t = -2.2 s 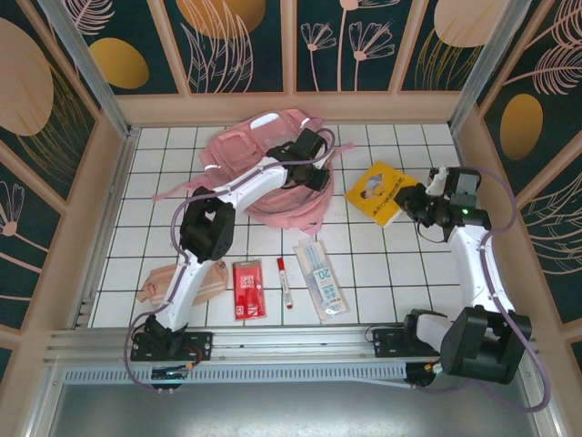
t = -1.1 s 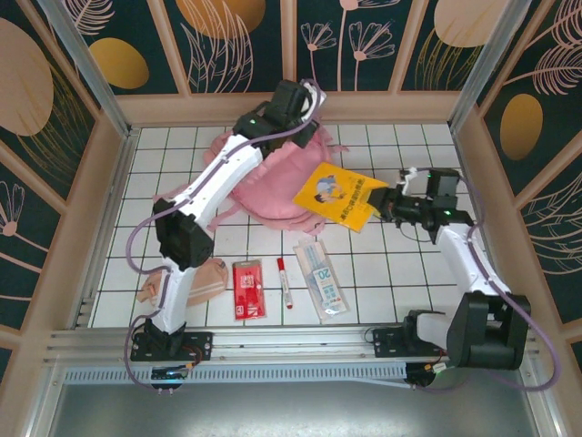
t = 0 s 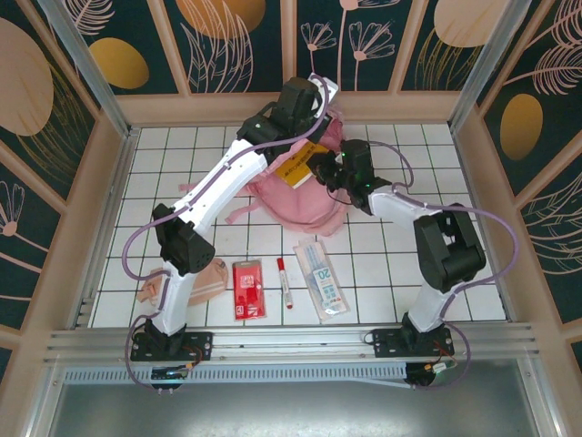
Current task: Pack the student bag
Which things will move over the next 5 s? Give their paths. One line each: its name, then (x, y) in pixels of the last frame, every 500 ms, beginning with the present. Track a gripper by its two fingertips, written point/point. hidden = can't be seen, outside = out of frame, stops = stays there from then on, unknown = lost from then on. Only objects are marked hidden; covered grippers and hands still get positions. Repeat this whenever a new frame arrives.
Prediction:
yellow book: (298, 162) (296, 160) (295, 159) (285, 158) (286, 158) (291, 156) (305, 151) (296, 148) hidden hidden hidden
robot's left gripper: (318, 111)/(318, 111) (315, 109)/(315, 109) (318, 111)/(318, 111) (319, 117)/(319, 117) (319, 119)/(319, 119) (320, 118)/(320, 118) (319, 117)/(319, 117) (320, 118)/(320, 118) (320, 121)/(320, 121) (317, 127)/(330, 134) (222, 161)/(253, 161)
robot's right gripper: (307, 163)/(308, 165) (307, 168)/(309, 170) (305, 158)/(306, 160) (290, 158)/(291, 160) (296, 158)/(297, 160) (301, 158)/(301, 160) (317, 156)/(317, 159) (301, 152)/(301, 155) (311, 167)/(314, 180) (356, 176)/(364, 187) (314, 201)/(328, 204)

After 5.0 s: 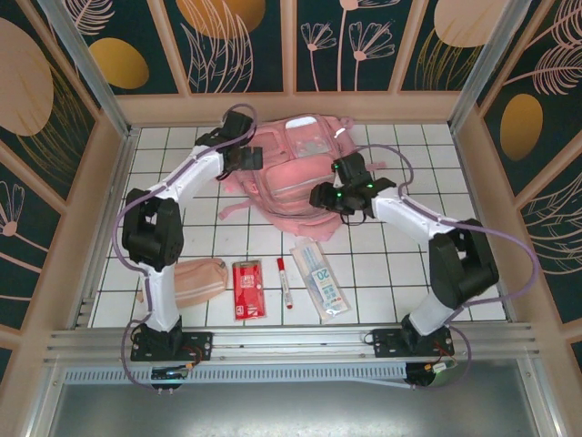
pink backpack: (295, 174) (296, 174) (290, 173) (282, 170) (284, 170) (286, 171) (287, 173) (286, 173) (276, 172) (263, 173) (257, 175)
robot's left gripper: (222, 161)/(253, 160) (233, 176)/(245, 173) (239, 188)/(239, 188) (244, 202)/(244, 202) (248, 203)/(248, 203) (250, 198)/(250, 198) (250, 198)/(250, 198) (251, 206)/(251, 206) (233, 203)/(233, 203) (202, 212)/(222, 190) (215, 218)/(216, 217)
robot's right gripper: (314, 200)/(328, 204) (319, 209)/(332, 211) (333, 196)/(338, 197) (329, 172)/(339, 174) (265, 214)/(276, 212) (252, 218)/(265, 216) (261, 214)/(261, 214) (298, 227)/(298, 227) (335, 223)/(335, 223) (272, 225)/(272, 225) (241, 230)/(241, 230)

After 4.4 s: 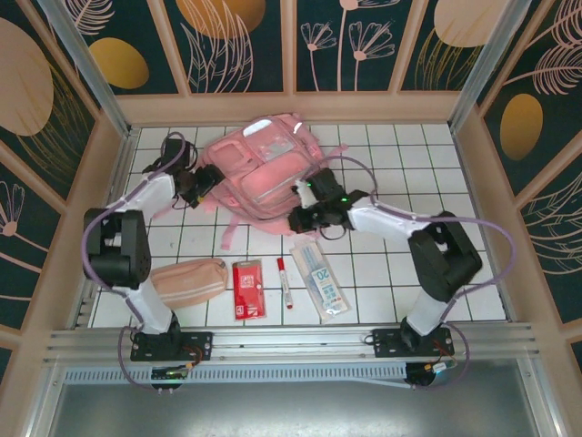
pink backpack: (264, 173) (258, 175) (253, 177) (251, 178) (251, 178) (250, 177) (252, 176) stops
robot's left gripper: (205, 197)/(220, 181) (214, 223)/(224, 212) (205, 213)/(205, 213) (182, 197)/(201, 184) (202, 233)/(218, 214) (202, 227)/(202, 227) (207, 220)/(222, 212) (247, 173)/(269, 182) (255, 189)/(275, 197) (272, 191)/(272, 191) (276, 185)/(276, 185)
robot's right gripper: (291, 225)/(291, 225) (238, 229)/(238, 229) (296, 223)/(296, 223) (270, 219)/(270, 219) (241, 229)/(241, 229) (286, 218)/(286, 218) (317, 195)/(323, 195) (332, 171)/(344, 171) (340, 170)/(355, 168) (312, 188)/(320, 178) (300, 179)/(303, 168)

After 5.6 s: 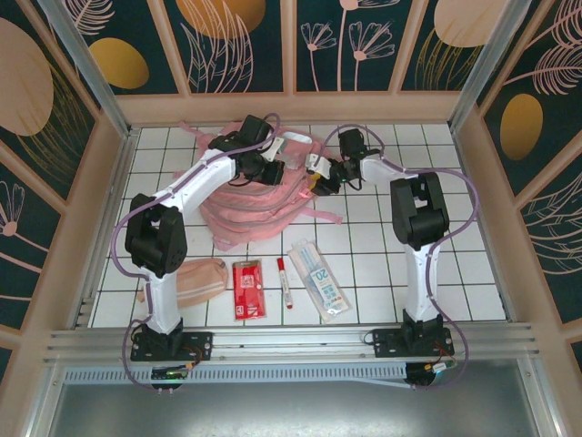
pink backpack: (258, 180) (258, 180) (259, 180) (260, 180) (260, 181) (261, 181) (265, 184) (258, 193) stops
robot's left gripper: (278, 178)/(278, 178) (278, 178)/(278, 178) (278, 175)/(278, 175) (281, 173)/(281, 173) (282, 173)/(282, 173) (283, 173)/(283, 173) (286, 176)/(286, 176) (289, 168)/(289, 168) (258, 197)/(270, 193) (257, 243)/(272, 236) (251, 245)/(266, 239)
robot's right gripper: (310, 190)/(311, 180) (308, 186)/(308, 185) (311, 189)/(311, 189) (313, 181)/(316, 172) (304, 184)/(306, 179) (307, 181)/(307, 181) (291, 211)/(291, 211) (267, 234)/(269, 228) (281, 221)/(281, 207) (272, 221)/(270, 206) (267, 215)/(267, 215)

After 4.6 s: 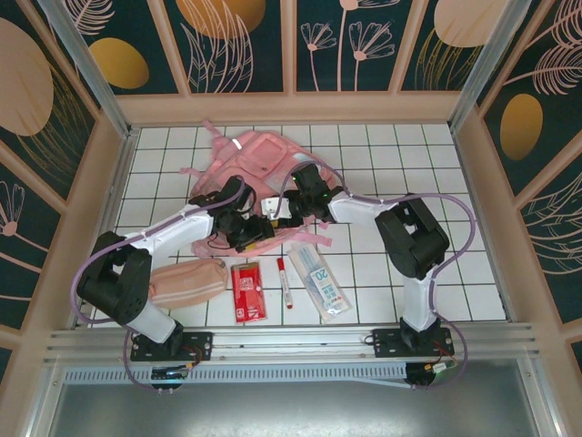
pink backpack: (258, 192) (259, 191) (267, 187) (278, 182) (287, 180) (291, 181) (294, 182) (299, 187) (303, 190) (305, 193) (309, 196)
red and white marker: (285, 283) (285, 283) (285, 283) (285, 283) (285, 283) (285, 283) (285, 283) (285, 284) (289, 289) (294, 294) (296, 296)
robot's left gripper: (256, 245)/(270, 238) (252, 239)/(266, 234) (252, 233)/(252, 233) (247, 215)/(247, 215) (256, 208)/(256, 208) (265, 206)/(265, 206) (259, 202)/(259, 202) (237, 199)/(237, 199) (256, 205)/(256, 205) (249, 205)/(249, 205) (238, 180)/(240, 180)
robot's right gripper: (271, 222)/(269, 209) (266, 213)/(266, 213) (270, 204)/(270, 204) (290, 191)/(290, 191) (299, 190)/(302, 173) (278, 208)/(280, 192) (282, 203)/(282, 203) (303, 197)/(304, 187) (271, 213)/(275, 193) (282, 209)/(282, 209) (296, 196)/(296, 195)

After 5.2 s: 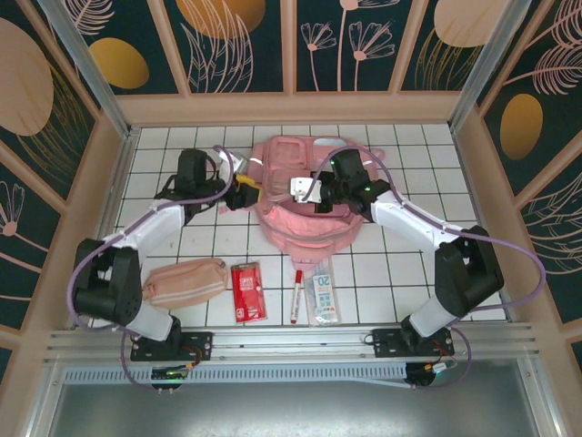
red and white marker: (296, 297) (293, 297) (293, 297) (293, 297) (293, 297) (292, 302) (291, 308) stops
robot's left gripper: (254, 184)/(262, 191) (267, 210)/(274, 220) (272, 208)/(276, 214) (275, 209)/(280, 217) (278, 209)/(278, 209) (259, 199)/(259, 199) (252, 179)/(252, 179) (242, 165)/(250, 170) (246, 170)/(258, 192) (265, 157)/(273, 178) (274, 156)/(274, 156)
robot's right gripper: (297, 194)/(297, 193) (297, 194)/(297, 193) (297, 194)/(297, 194) (297, 194)/(297, 194) (298, 194)/(298, 193) (299, 198)/(299, 197) (294, 202)/(294, 201) (292, 195)/(292, 195) (295, 186)/(295, 185) (292, 182)/(292, 178) (304, 180)/(334, 154)

